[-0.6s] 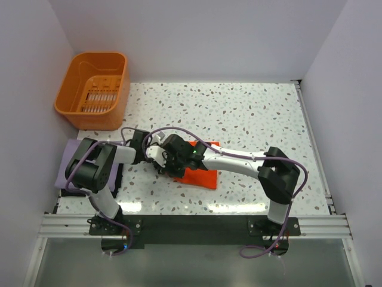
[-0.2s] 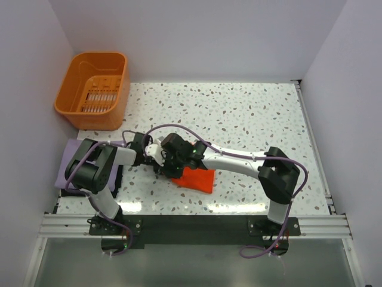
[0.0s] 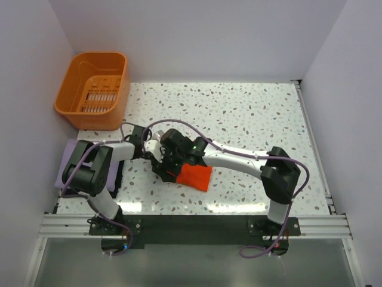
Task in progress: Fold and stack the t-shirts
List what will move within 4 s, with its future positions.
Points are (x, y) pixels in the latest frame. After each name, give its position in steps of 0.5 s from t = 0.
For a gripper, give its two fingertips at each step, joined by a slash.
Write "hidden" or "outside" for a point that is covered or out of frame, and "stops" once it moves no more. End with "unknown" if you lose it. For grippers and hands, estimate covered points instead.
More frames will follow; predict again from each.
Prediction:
folded orange t-shirt: (192, 166) (172, 162) (151, 157) (131, 155) (117, 149) (112, 147) (102, 156) (97, 160) (97, 162)
robot's left gripper: (176, 167)/(177, 167) (157, 154)/(158, 154) (135, 160)/(136, 160) (122, 160)/(123, 161) (109, 151)/(110, 151) (104, 148)/(105, 148) (87, 157)/(88, 157) (64, 161)/(85, 164) (106, 95)/(125, 106)
robot's right gripper: (164, 181)/(167, 168) (184, 162)/(193, 146) (192, 166)/(199, 149) (196, 171)/(203, 153) (197, 172)/(204, 154) (200, 174)/(206, 156) (202, 174)/(208, 156) (204, 171)/(211, 154) (229, 125)/(245, 117)

